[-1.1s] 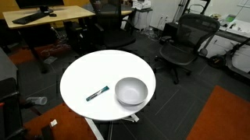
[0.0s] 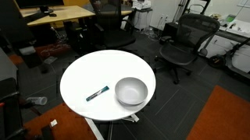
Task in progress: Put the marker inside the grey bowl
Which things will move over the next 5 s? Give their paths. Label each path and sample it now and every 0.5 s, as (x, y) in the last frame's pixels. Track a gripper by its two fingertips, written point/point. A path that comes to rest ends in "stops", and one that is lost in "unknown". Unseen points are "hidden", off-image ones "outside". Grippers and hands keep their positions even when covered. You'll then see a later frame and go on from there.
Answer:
gripper: (37, 64)/(24, 54) (68, 62)/(56, 52) (67, 67)/(58, 56) (73, 74)/(65, 63) (82, 81)/(74, 71) (90, 86)/(82, 75) (94, 90)/(86, 80) (98, 93)/(90, 83) (100, 96)/(92, 86) (101, 97)/(95, 89) (100, 96)/(98, 93)

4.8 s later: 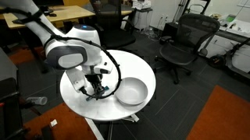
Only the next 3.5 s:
teal marker: (98, 94) (103, 89) (108, 84) (114, 80) (123, 79) (128, 81) (132, 93) (131, 94)
gripper: (100, 97)/(97, 92) (101, 94)/(100, 92) (108, 86)/(106, 84) (116, 82)/(114, 80) (125, 82)/(123, 79) (131, 83)/(129, 80) (134, 87)/(129, 81) (138, 88)/(128, 76)

